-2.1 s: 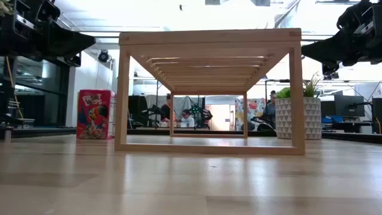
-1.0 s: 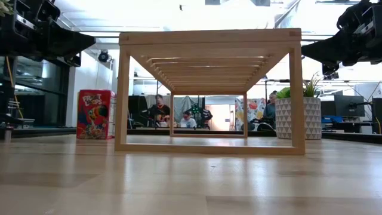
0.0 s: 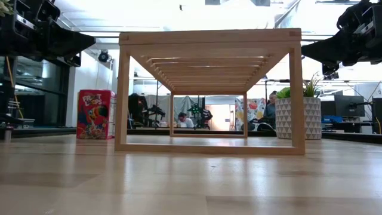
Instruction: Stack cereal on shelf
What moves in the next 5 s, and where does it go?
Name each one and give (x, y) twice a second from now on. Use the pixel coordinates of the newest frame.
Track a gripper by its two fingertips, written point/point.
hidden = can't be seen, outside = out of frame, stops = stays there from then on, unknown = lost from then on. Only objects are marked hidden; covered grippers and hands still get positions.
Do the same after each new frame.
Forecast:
red Froot Loops cereal box: (96, 114) (96, 114) (96, 114) (96, 114) (96, 114) (96, 114) (96, 114) (96, 114) (96, 114) (97, 113) (105, 68)
robot's left gripper: (96, 41)/(96, 41) (96, 41)/(96, 41) (96, 41)/(96, 41) (96, 34)/(96, 34) (110, 22)/(109, 18) (102, 74)/(104, 73) (104, 84)/(101, 87) (102, 88)/(97, 88) (100, 101)/(94, 101) (95, 102)/(92, 103) (103, 62)/(101, 59)

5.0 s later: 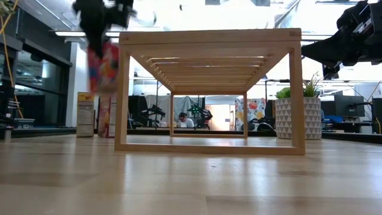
red Froot Loops cereal box: (105, 68) (162, 30) hidden hidden hidden hidden hidden hidden hidden hidden hidden
robot's left gripper: (103, 62)/(101, 59) (158, 26)/(158, 27) (175, 50)/(174, 52) (176, 52)/(175, 53) (177, 50)/(177, 53) (179, 49)/(179, 52) (179, 46)/(178, 50) (180, 43)/(180, 46) (176, 23)/(178, 24) (171, 14)/(173, 8) (154, 12)/(155, 5)
robot's right gripper: (299, 50)/(299, 50) (299, 50)/(299, 50) (300, 50)/(300, 50) (300, 50)/(300, 50) (300, 50)/(300, 50) (300, 50)/(300, 50) (300, 50)/(300, 50) (300, 50)/(300, 50) (300, 50)/(300, 50) (300, 50)/(300, 50) (298, 40)/(298, 41)

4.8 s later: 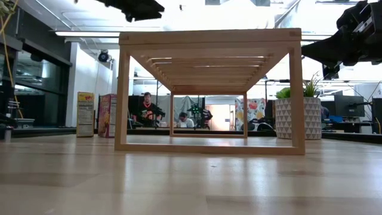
robot's left gripper: (161, 15)/(164, 10) (150, 21)/(155, 16) (159, 36)/(165, 32) (162, 51)/(168, 49) (172, 52)/(172, 52) (180, 56)/(180, 56) (176, 63)/(176, 63) (173, 64)/(173, 64) (171, 65)/(171, 65) (172, 69)/(172, 69) (175, 71)/(175, 71)
robot's right gripper: (300, 50)/(300, 50) (299, 4)/(299, 4) (234, 40)/(234, 40) (202, 61)/(202, 61) (202, 64)/(202, 64) (195, 64)/(195, 64) (192, 65)/(192, 65) (191, 66)/(191, 66) stops

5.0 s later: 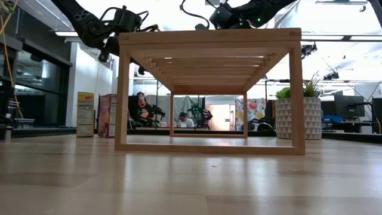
robot's left gripper: (175, 71)/(175, 71) (174, 70)/(174, 70) (170, 71)/(170, 71) (169, 72)/(169, 72) (155, 54)/(155, 54) (142, 24)/(142, 24) (145, 28)/(145, 28) stops
robot's right gripper: (190, 68)/(190, 68) (194, 71)/(194, 71) (192, 69)/(192, 69) (191, 68)/(191, 68) (229, 55)/(229, 55) outside outside outside outside outside (379, 11)/outside

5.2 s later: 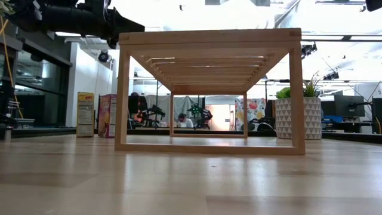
robot's right gripper: (379, 9)/outside (375, 8)/outside outside outside outside outside outside outside outside outside outside

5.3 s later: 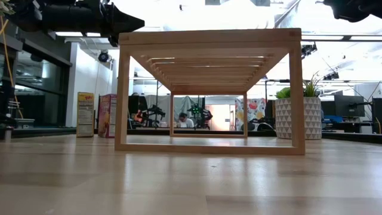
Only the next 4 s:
robot's right gripper: outside outside outside outside (208, 36)/(216, 40) (208, 46)/(216, 50) (208, 46)/(218, 50) (206, 45)/(218, 50) (198, 38)/(209, 45)

